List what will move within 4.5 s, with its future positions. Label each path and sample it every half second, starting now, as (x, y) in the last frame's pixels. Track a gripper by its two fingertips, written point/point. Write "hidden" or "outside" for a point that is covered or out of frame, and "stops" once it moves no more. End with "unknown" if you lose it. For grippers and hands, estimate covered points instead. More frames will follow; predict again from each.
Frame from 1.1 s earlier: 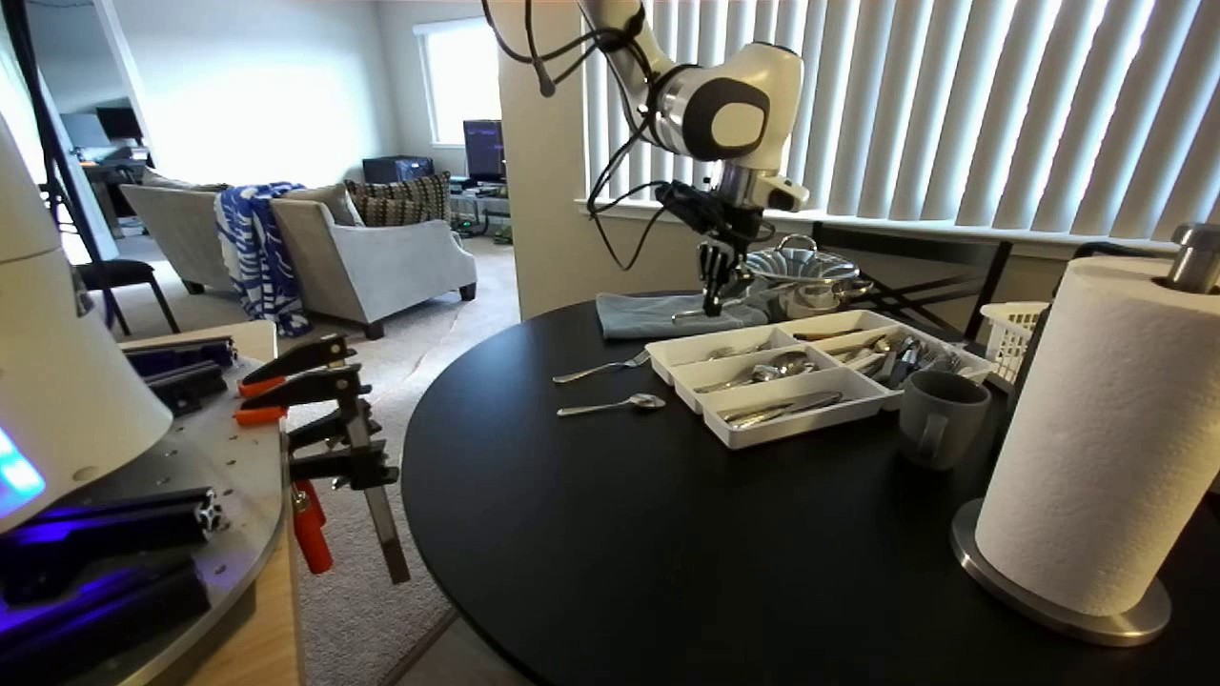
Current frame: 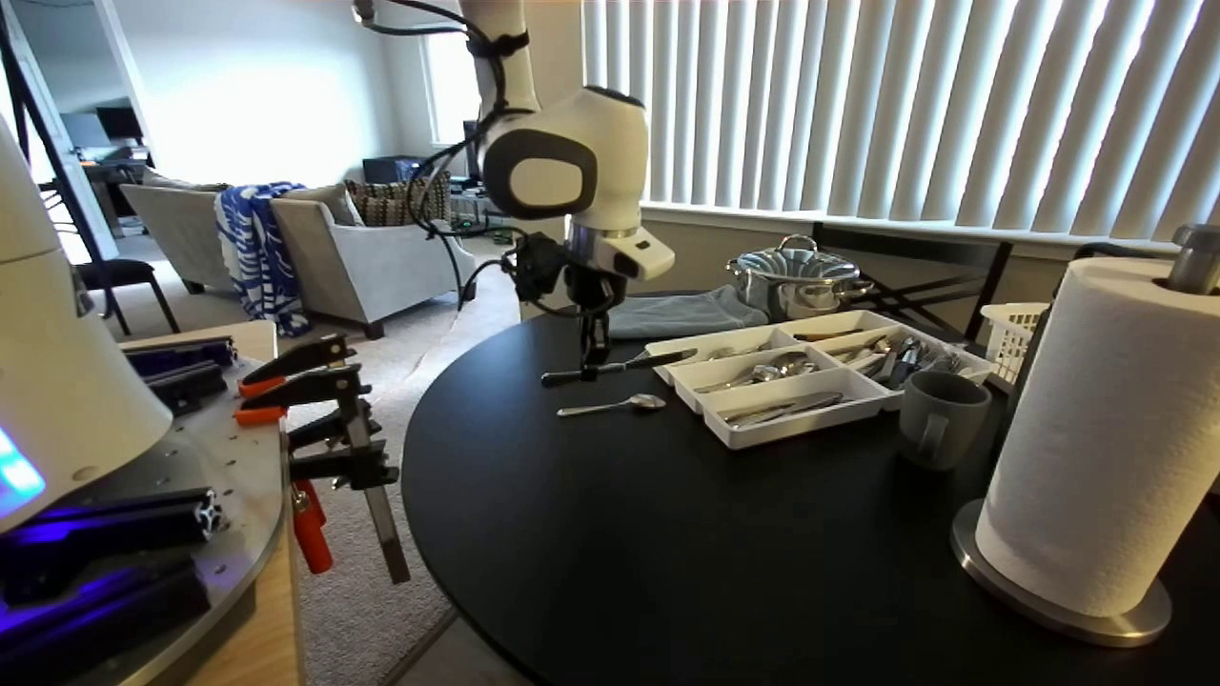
silver table knife: (618, 366) (636, 369) (623, 394) (607, 416) (605, 424) stops
gripper: (589, 377)/(588, 374) (599, 389)/(598, 386) (598, 411)/(596, 407) (576, 431)/(574, 427) (587, 438)/(581, 423) (615, 428)/(597, 394) (634, 398)/(608, 359) (651, 371)/(616, 335) (660, 355)/(621, 320) (660, 354)/(621, 319)

